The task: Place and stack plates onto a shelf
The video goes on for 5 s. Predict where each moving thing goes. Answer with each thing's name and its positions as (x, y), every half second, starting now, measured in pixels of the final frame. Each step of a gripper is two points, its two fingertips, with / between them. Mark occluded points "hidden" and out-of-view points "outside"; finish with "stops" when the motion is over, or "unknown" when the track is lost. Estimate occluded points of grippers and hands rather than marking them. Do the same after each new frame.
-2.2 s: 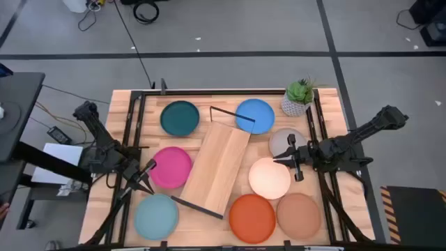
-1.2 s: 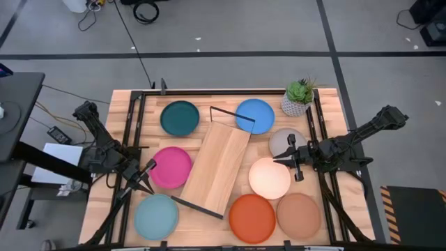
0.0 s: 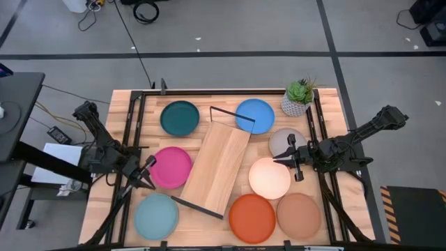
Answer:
grey plate: (289, 146) (289, 146) (289, 146) (289, 146) (289, 146) (287, 146) (282, 145) (276, 145) (257, 149) (242, 145) (227, 140)
robot's left gripper: (155, 187)/(155, 188) (154, 179)/(154, 179) (160, 144)/(160, 145) (162, 139)/(162, 139) (164, 141)/(164, 142) stops
robot's right gripper: (273, 161)/(273, 158) (273, 159)/(273, 157) (274, 138)/(274, 136) (262, 145)/(263, 144) (269, 151)/(270, 148) (270, 153)/(274, 147) (273, 152)/(273, 152) (268, 159)/(268, 159) (248, 180)/(248, 180) (231, 164)/(231, 163) (232, 160)/(231, 156)

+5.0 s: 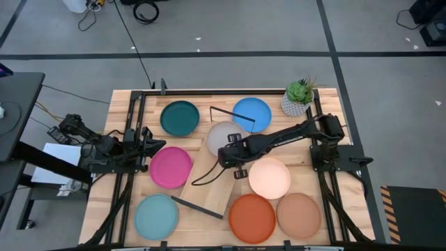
blue plate: (252, 115) (252, 115) (252, 115) (252, 115) (251, 114) (254, 114) (265, 120) (262, 142) (237, 174) (215, 181) (210, 182)
robot's right gripper: (232, 160)/(231, 156) (254, 154)/(254, 150) (265, 141)/(265, 134) (263, 131)/(263, 122) (263, 131)/(263, 126) (264, 130)/(264, 128) (265, 137)/(265, 137) (270, 164)/(270, 164) (249, 196)/(249, 196) (229, 198)/(229, 198) (229, 198)/(226, 195)

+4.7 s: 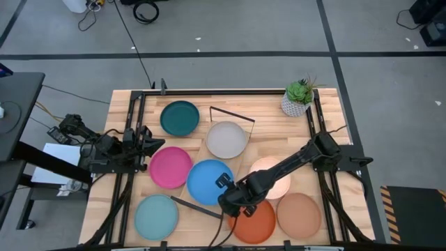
cream plate: (270, 178) (270, 178) (270, 178) (270, 178) (270, 178) (253, 164) (237, 149) (230, 142) stops
robot's right gripper: (229, 198)/(228, 198) (232, 195)/(229, 190) (264, 191)/(263, 184) (277, 203)/(276, 196) (280, 199)/(279, 193) (285, 184)/(285, 184) (248, 172)/(247, 171) (235, 157)/(235, 156) (234, 157)/(233, 151) (247, 150)/(246, 145) (245, 148)/(245, 143)

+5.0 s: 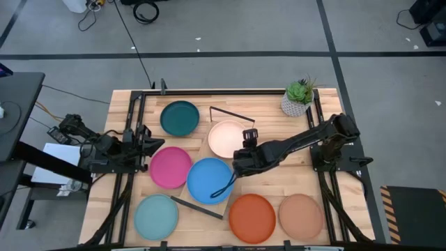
orange plate: (252, 219) (252, 219) (252, 219) (252, 219) (252, 219) (252, 219) (252, 219) (252, 219) (254, 216) (257, 206) (245, 192)
robot's right gripper: (245, 148)/(245, 143) (243, 152)/(243, 147) (242, 148)/(242, 143) (240, 151)/(239, 145) (235, 146)/(235, 141) (237, 149)/(237, 143) (239, 169)/(238, 163) (254, 197)/(255, 188) (256, 198)/(257, 193) (260, 185)/(260, 185) (251, 168)/(251, 168)

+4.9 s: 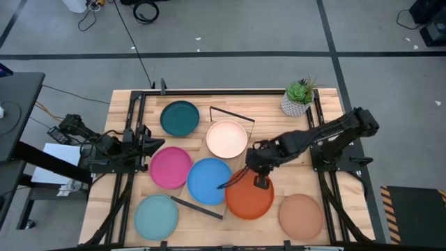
orange plate: (249, 195) (221, 174) (216, 178) (213, 181) stops
dark teal plate: (180, 118) (180, 118) (180, 118) (180, 118) (180, 118) (180, 118) (180, 118) (180, 118) (177, 116) (177, 124) (192, 148)
robot's left gripper: (164, 140)/(164, 141) (164, 140)/(164, 141) (164, 141)/(164, 141) (165, 142)/(165, 142) (166, 138)/(166, 138) (178, 133)/(178, 133) (180, 132)/(182, 136) (183, 129)/(186, 134) (181, 132)/(182, 134) (179, 138)/(179, 138) (184, 181)/(184, 182)
robot's right gripper: (255, 171)/(255, 171) (226, 152)/(226, 151) (215, 156)/(215, 153) (227, 160)/(226, 156) (236, 162)/(236, 157) (236, 167)/(237, 162) (237, 171)/(237, 167) (241, 173)/(242, 168) (243, 174)/(244, 170) stops

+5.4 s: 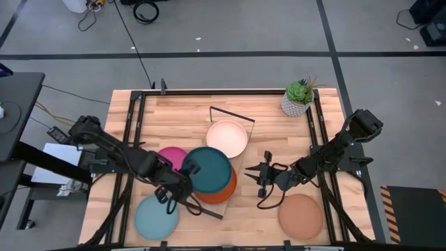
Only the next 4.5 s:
dark teal plate: (207, 170) (211, 177) (213, 180) stops
robot's left gripper: (190, 185)/(189, 186) (194, 186)/(191, 189) (198, 182)/(193, 190) (187, 178)/(185, 184) (184, 165)/(183, 171) (168, 153)/(170, 158) (168, 144)/(170, 148) (166, 146)/(167, 150) (166, 150)/(166, 150) (168, 145)/(168, 145)

